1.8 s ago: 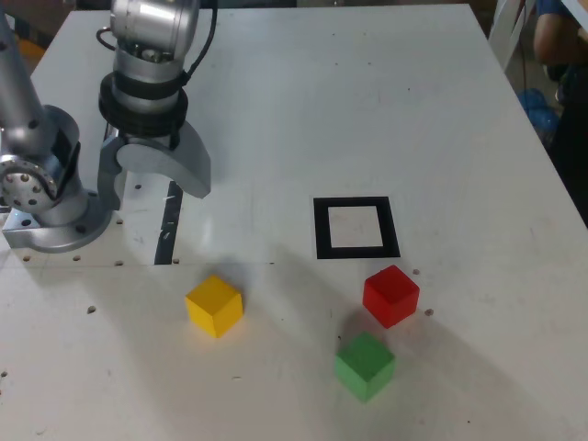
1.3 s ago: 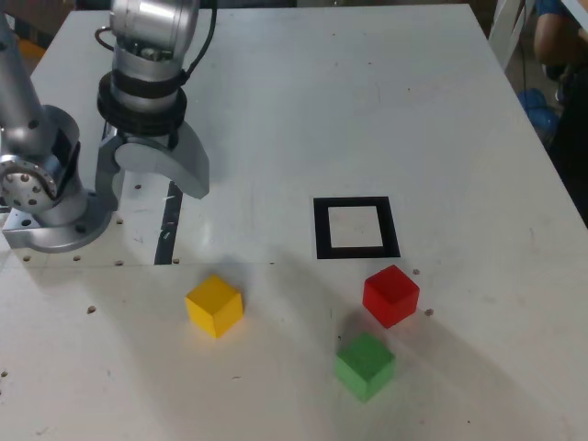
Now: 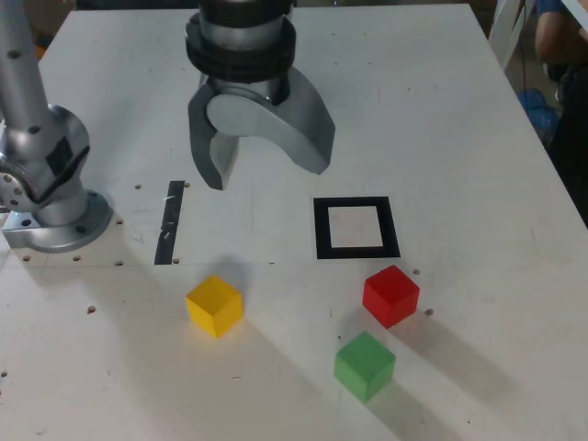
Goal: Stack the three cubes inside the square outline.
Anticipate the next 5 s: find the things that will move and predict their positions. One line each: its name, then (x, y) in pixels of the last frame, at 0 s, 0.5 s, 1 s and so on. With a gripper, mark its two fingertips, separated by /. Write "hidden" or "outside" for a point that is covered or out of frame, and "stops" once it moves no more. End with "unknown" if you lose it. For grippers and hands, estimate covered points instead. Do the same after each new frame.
red cube: (391, 296) (391, 296) (391, 296) (391, 296) (391, 296) (391, 296) (378, 289) (369, 230) (354, 183) (347, 189) (348, 202)
gripper: (323, 189)/(230, 172) (386, 220)/(288, 197) (417, 279)/(330, 227) (412, 305)/(351, 236) (410, 333)/(360, 274) (403, 329)/(367, 288) (383, 303)/(360, 278) (384, 235)/(370, 224) (349, 177)/(334, 171) (350, 193)/(334, 189) (353, 206)/(336, 203)

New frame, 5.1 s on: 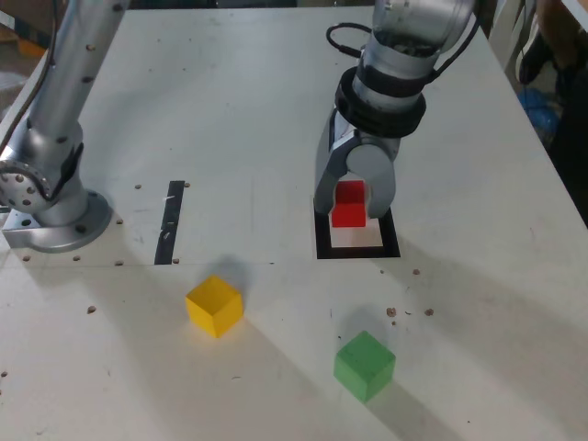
yellow cube: (214, 306) (214, 306) (214, 306) (214, 306) (214, 306) (214, 306) (214, 306) (223, 274) (265, 168) (308, 117) (336, 134)
gripper: (354, 208)/(335, 204) (385, 221)/(338, 210) (409, 205)/(329, 188) (304, 258)/(228, 204) (259, 316)/(198, 255) (235, 335)/(189, 286) (226, 331)/(195, 298) (220, 331)/(198, 306) (278, 174)/(250, 158) (326, 135)/(294, 128) (362, 147)/(333, 141)

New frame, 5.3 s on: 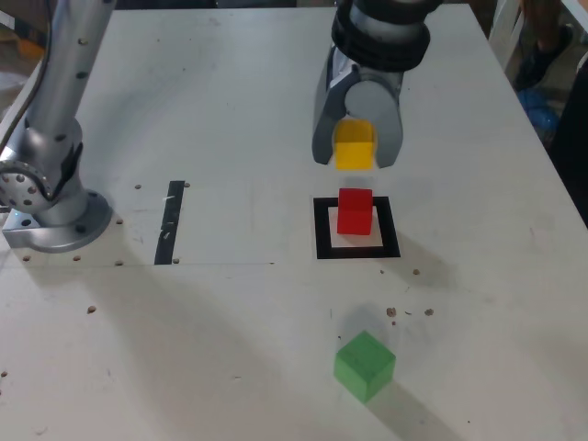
yellow cube: (354, 144) (355, 158) (356, 173) (359, 182) (362, 187) hidden hidden hidden (357, 186) stops
gripper: (363, 161)/(335, 155) (361, 173)/(333, 166) (362, 188)/(335, 180) (380, 203)/(339, 192) (396, 209)/(330, 189) (386, 205)/(316, 180) (434, 204)/(345, 174) (415, 363)/(323, 289) (386, 416)/(315, 333) (373, 406)/(327, 348) (352, 379)/(328, 348)

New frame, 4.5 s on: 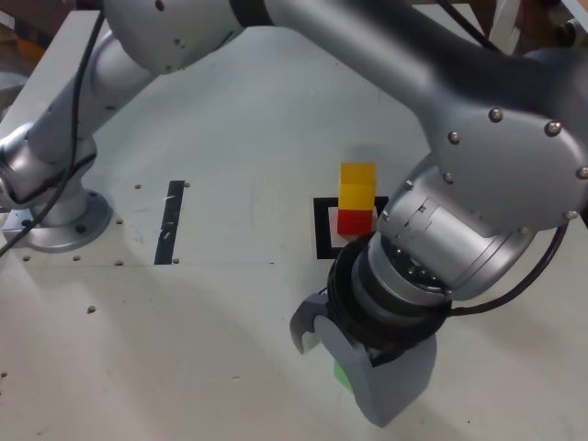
green cube: (365, 367) (361, 356) (357, 346) (340, 211) (327, 85) (340, 112) (354, 132) (354, 142) (353, 152) (354, 156) (355, 160)
gripper: (373, 406)/(327, 348) (352, 379)/(328, 348) (345, 360)/(336, 348) (350, 207)/(340, 201) (313, 104)/(305, 102) (328, 119)/(321, 119) (344, 142)/(338, 141) (342, 152)/(336, 151) (341, 166)/(333, 164) (400, 191)/(331, 171) (409, 189)/(328, 166)

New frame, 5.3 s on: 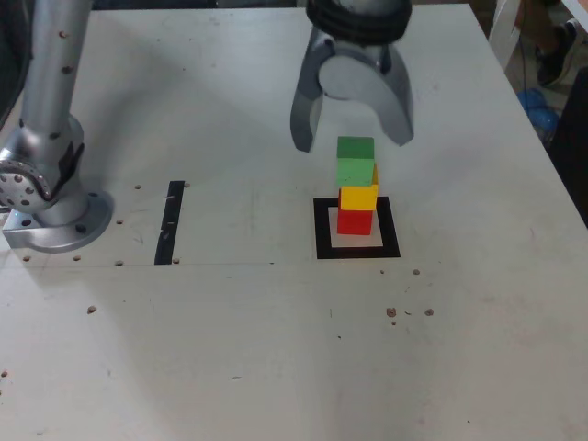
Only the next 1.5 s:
gripper: (403, 159)/(314, 137) (288, 143)/(201, 120) (217, 207)/(138, 182) (178, 218)/(100, 188)

